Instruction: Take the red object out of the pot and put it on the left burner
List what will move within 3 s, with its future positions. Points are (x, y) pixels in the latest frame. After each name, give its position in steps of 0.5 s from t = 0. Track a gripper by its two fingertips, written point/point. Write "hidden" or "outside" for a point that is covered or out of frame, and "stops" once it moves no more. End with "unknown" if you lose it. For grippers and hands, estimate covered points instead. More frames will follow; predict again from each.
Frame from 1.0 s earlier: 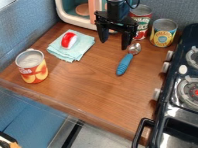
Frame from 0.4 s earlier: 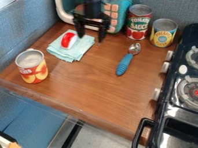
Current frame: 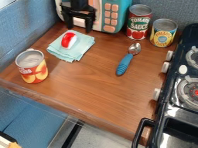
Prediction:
red and white toy sushi: (69, 40) (69, 40) (69, 40) (72, 40) (89, 37) (104, 75) (116, 96)
black robot gripper: (70, 29)/(88, 33) (60, 34)/(78, 39) (59, 41)/(75, 45) (65, 42)/(77, 46) (81, 40)/(95, 43) (96, 76)/(110, 82) (108, 97)/(122, 105)

